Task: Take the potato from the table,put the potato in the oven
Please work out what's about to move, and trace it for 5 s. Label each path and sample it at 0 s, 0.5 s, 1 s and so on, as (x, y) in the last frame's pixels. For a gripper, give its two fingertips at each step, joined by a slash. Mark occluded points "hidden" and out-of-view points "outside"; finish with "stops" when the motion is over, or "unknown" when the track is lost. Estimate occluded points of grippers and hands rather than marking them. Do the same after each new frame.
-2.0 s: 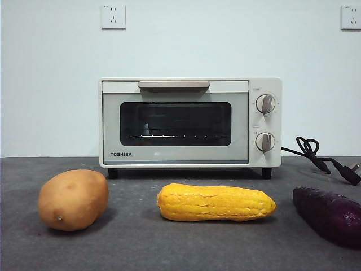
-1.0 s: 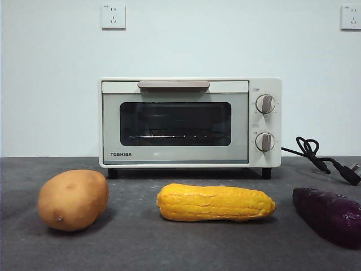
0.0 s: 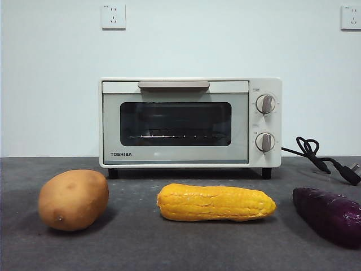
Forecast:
oven door with glass window: (175, 123) (175, 123) (175, 123) (175, 123) (175, 123) (175, 123) (175, 123) (175, 123) (173, 135) (174, 170) (174, 169)
left gripper: outside outside outside (96, 6)/(99, 3) (143, 43)/(146, 40) (160, 74)/(163, 70) (162, 81)/(165, 79) (166, 82)/(169, 80) (166, 123)/(171, 120) (152, 134)/(156, 132) (142, 90)/(146, 88)

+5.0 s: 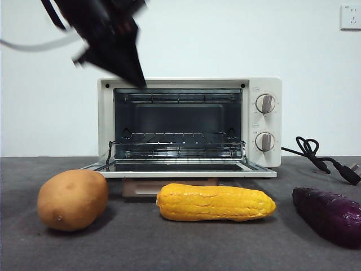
brown potato: (73, 200) (73, 200) (73, 200) (73, 200) (73, 200) (66, 199) (132, 85) (202, 110) (204, 124) (212, 125) (212, 125)
right gripper: outside (273, 36)/(356, 88) (89, 49)/(161, 110) (34, 134)/(117, 158) (38, 181)/(122, 195) (31, 194)/(102, 203) (110, 74)/(156, 90) (185, 105)/(220, 115) (188, 118)/(222, 130) (183, 120)/(228, 136) (192, 112)/(238, 126)

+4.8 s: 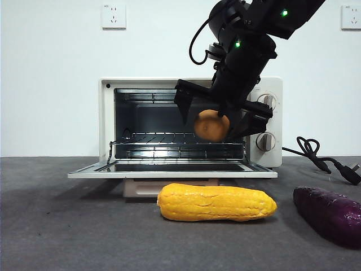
brown potato: (212, 125) (212, 125) (212, 125) (212, 125) (211, 125) (210, 120) (208, 118) (206, 122) stops
oven door with glass window: (174, 169) (174, 169) (174, 169) (174, 169) (174, 167) (175, 143) (176, 125) stops
left gripper: outside outside (64, 26)/(67, 23) (72, 140)/(74, 138) (81, 185)/(83, 182) (101, 154)/(102, 151) (115, 127)/(116, 124) (108, 95)/(110, 92) (92, 52)/(94, 49) outside outside
right gripper: (185, 125)/(226, 139) (205, 89)/(258, 103) (255, 3)/(319, 23) outside outside outside outside outside outside outside outside

